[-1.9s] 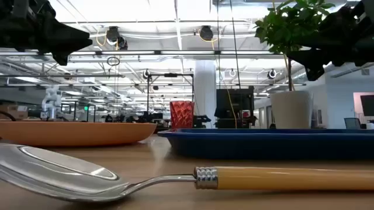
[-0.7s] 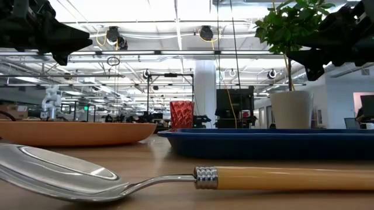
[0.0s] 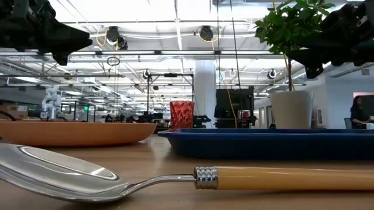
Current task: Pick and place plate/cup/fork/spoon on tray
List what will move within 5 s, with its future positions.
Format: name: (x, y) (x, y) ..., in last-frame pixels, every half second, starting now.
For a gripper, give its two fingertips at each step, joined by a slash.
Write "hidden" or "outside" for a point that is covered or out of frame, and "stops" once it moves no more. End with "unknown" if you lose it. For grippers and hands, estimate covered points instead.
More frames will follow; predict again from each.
robot's left gripper: (92, 43)/(89, 37) (92, 43)/(89, 37) (93, 41)/(90, 40) (89, 15)/(85, 6) (85, 2)/outside (100, 24)/(98, 18) (108, 18)/(108, 12) (136, 2)/outside (138, 17)/(140, 16) (133, 22)/(134, 22) (115, 5)/(117, 3)
robot's right gripper: (297, 43)/(289, 54) (297, 43)/(289, 54) (297, 43)/(289, 54) (297, 44)/(289, 54) (297, 46)/(289, 56) (297, 22)/(288, 33) (248, 40)/(245, 46) (222, 24)/(221, 31) (207, 51)/(208, 54) (162, 77)/(167, 80) (149, 101)/(156, 105)

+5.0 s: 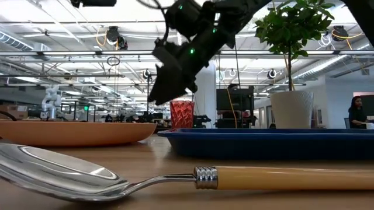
orange plate: (74, 134) (74, 134) (74, 134) (74, 134) (71, 134) (68, 134) (67, 134) (67, 134) (75, 115) (95, 68) (193, 80)
robot's left gripper: (115, 5)/(117, 3) (115, 6)/(115, 4) (114, 8)/(115, 7) stops
robot's right gripper: (149, 101)/(156, 105) (146, 108)/(155, 113) (142, 117)/(152, 121) (144, 119)/(154, 123) (141, 118)/(150, 122) (143, 117)/(143, 117) (134, 110)/(146, 118) (133, 119)/(146, 128) (134, 117)/(135, 117) (130, 72)/(130, 72) (220, 65)/(220, 65)

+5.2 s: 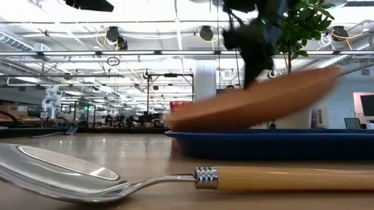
orange plate: (254, 101) (292, 117) (301, 122) (301, 123) (303, 127) stops
robot's left gripper: (113, 10)/(114, 10) (113, 11)/(114, 10) (114, 10)/(114, 9) (114, 10)/(114, 9) (114, 10)/(114, 9) (113, 11)/(114, 10) (114, 16)/(114, 15) (135, 60)/(127, 66) (166, 89)/(157, 99) (182, 116)/(173, 126) (174, 124)/(164, 134)
robot's right gripper: (246, 92)/(246, 93) (289, 110)/(289, 110) (305, 119)/(305, 119) (305, 119)/(305, 119) (311, 128)/(312, 128) (305, 119)/(308, 121) (285, 89)/(289, 94) (274, 77)/(277, 82) stops

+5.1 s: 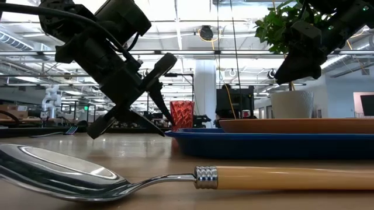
orange plate: (303, 130) (303, 130) (303, 130) (303, 130) (304, 130) (300, 130) (294, 130) (280, 128) (253, 125) (231, 129) (211, 128)
blue tray: (280, 143) (280, 143) (280, 143) (281, 143) (281, 143) (277, 143) (271, 143) (260, 142) (240, 140) (222, 144) (202, 146)
robot's left gripper: (175, 124)/(165, 133) (177, 123)/(167, 133) (179, 122)/(170, 132) (177, 124)/(168, 134) (175, 139)/(173, 142) (165, 136)/(163, 139) (154, 142)/(152, 144) (144, 127)/(142, 128) (122, 129)/(120, 130) (96, 135)/(94, 136) (80, 137)/(77, 138)

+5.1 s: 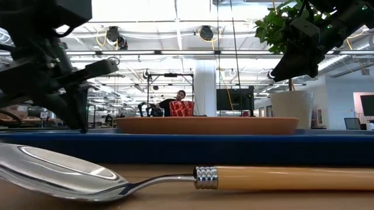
orange plate: (207, 128) (195, 128) (195, 128) (195, 128) (195, 128) (194, 128) (188, 128) (180, 128) stops
blue tray: (198, 146) (188, 147) (188, 146) (189, 145) (189, 145) (188, 145) (184, 145) (180, 145) stops
robot's left gripper: (73, 136)/(71, 137) (64, 131)/(64, 131) (81, 126)/(79, 127) (96, 108)/(88, 111) (132, 67)/(127, 71) (129, 70)/(124, 74) (128, 70)/(124, 74) (127, 64)/(123, 68) (117, 43)/(112, 41) (68, 34)/(51, 28) (40, 9)/outside
robot's right gripper: (271, 73)/(273, 78) (271, 72)/(273, 78) (271, 72)/(273, 78) (271, 72)/(273, 78) (303, 110)/(307, 113) (315, 134)/(318, 135) (297, 132)/(300, 132) (295, 119)/(298, 119) (257, 54)/(256, 60) (266, 14)/(258, 28) outside/(263, 15)

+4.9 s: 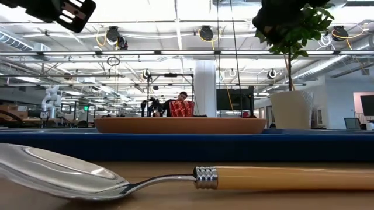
spoon with wooden handle: (187, 177) (187, 177) (187, 177) (185, 175) (176, 180) (167, 190) (167, 190) (167, 190) (167, 190) (162, 194) (147, 204)
robot's left gripper: (53, 13)/(32, 3) outside outside outside outside outside outside outside outside outside outside
robot's right gripper: outside/(257, 10) (293, 19)/(277, 41) (371, 104)/(324, 119) (351, 122)/(317, 129) (365, 182)/(337, 177) (320, 137)/(320, 137) (358, 34)/(355, 35) outside/(251, 44) (202, 24)/(196, 52) (130, 98)/(136, 102) (146, 103)/(150, 106)

